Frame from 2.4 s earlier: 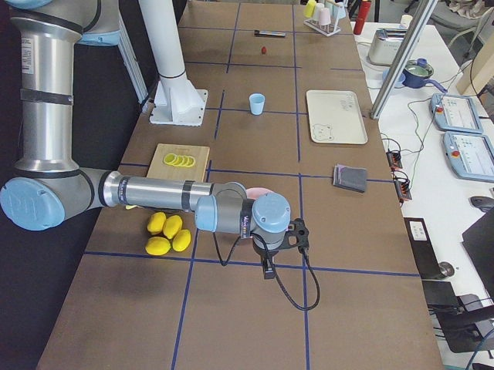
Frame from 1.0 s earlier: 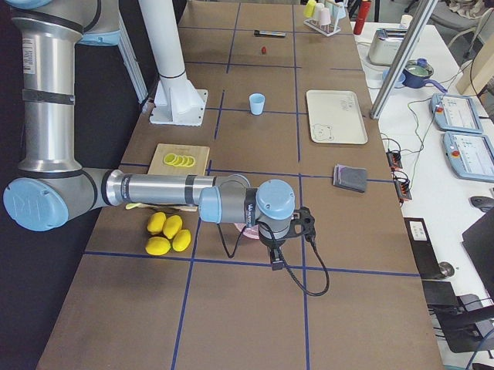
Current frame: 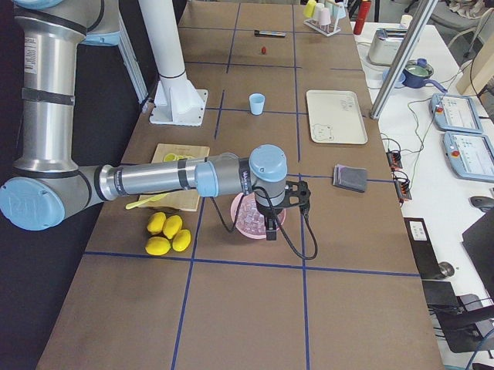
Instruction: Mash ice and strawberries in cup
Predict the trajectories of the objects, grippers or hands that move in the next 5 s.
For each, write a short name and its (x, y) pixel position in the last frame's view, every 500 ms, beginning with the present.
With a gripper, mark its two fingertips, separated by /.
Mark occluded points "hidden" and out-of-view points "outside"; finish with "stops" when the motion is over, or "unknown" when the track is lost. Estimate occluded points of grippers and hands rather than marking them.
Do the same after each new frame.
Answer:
robot's right gripper: (270, 210)/(272, 236) (256, 207)/(256, 229) (246, 213)/(246, 229) (243, 213)/(243, 227) (249, 207)/(248, 220) (250, 207)/(249, 219) (250, 208)/(248, 220) stops

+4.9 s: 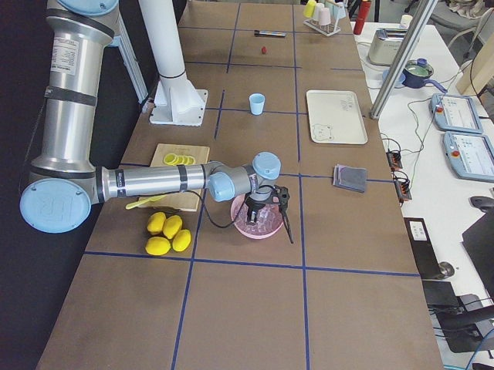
clear ice cube: (251, 223) (250, 218) (250, 213) (266, 174) (281, 136) (284, 113) (275, 105) (266, 96) (260, 93) (257, 96) hidden
robot's right gripper: (250, 212)/(249, 223) (251, 213)/(250, 218) (249, 207)/(249, 212) (267, 186)/(267, 192) (292, 134)/(293, 138) (280, 98)/(280, 101) (267, 86)/(267, 89) (263, 90)/(262, 93) (260, 91)/(260, 94) (257, 90)/(257, 96) (257, 86)/(256, 97)

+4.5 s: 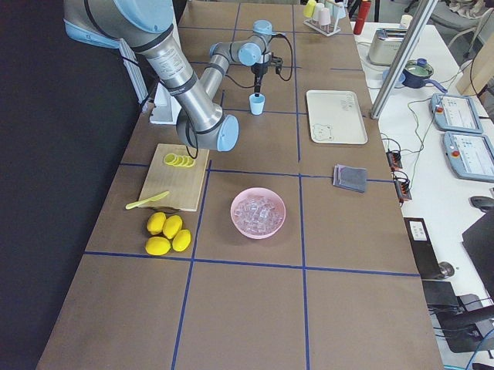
robot's right gripper: (258, 90)/(257, 96) (257, 86)/(256, 97) (266, 84)/(264, 96) (274, 95)/(272, 110) (269, 128)/(268, 145) (262, 164)/(260, 183) (259, 186)/(257, 206) (257, 195)/(254, 213) (256, 198)/(254, 215) stops

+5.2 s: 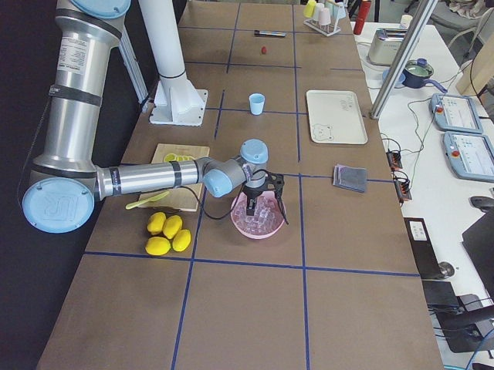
clear ice cube: (251, 214) (251, 210) (252, 204) (262, 178) (270, 151) (264, 119) (261, 105) (260, 100) (258, 96) hidden hidden
robot's right gripper: (254, 199)/(251, 214) (254, 201)/(252, 212) (254, 199)/(254, 204) (257, 178)/(256, 184) (271, 144)/(271, 148) (266, 113)/(266, 116) (260, 100)/(260, 103) (260, 96)/(260, 100) (257, 94)/(257, 97) (256, 92)/(255, 95) (255, 90)/(255, 95)

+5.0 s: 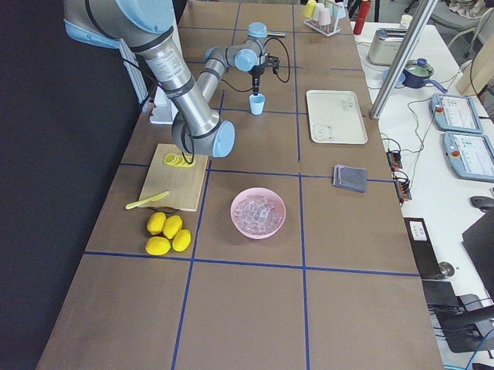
robot's right gripper: (255, 90)/(255, 95) (256, 84)/(256, 96) (257, 82)/(256, 95) (267, 95)/(265, 108) (267, 129)/(267, 146) (272, 162)/(270, 182) (274, 183)/(270, 203) (274, 196)/(270, 216) (267, 197)/(264, 216) (262, 202)/(258, 220) (265, 204)/(261, 222)

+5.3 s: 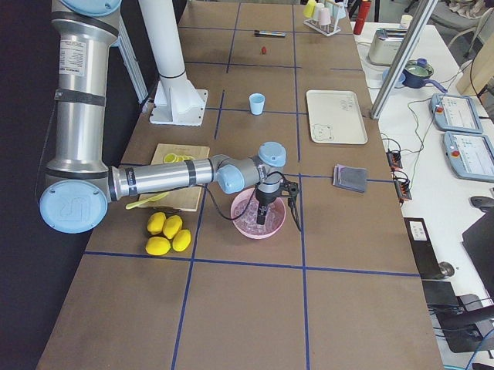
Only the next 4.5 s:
clear ice cube: (265, 220) (265, 220) (265, 220) (265, 220) (265, 217) (265, 214) (265, 212) (267, 181) (269, 146) (272, 112)
robot's right gripper: (264, 207)/(261, 224) (262, 207)/(259, 222) (264, 206)/(262, 220) (267, 207)/(265, 220) (266, 207)/(264, 220) (265, 207)/(263, 220) (265, 209)/(265, 214) (269, 180)/(268, 185) (276, 141)/(276, 145) (272, 108)/(272, 111)

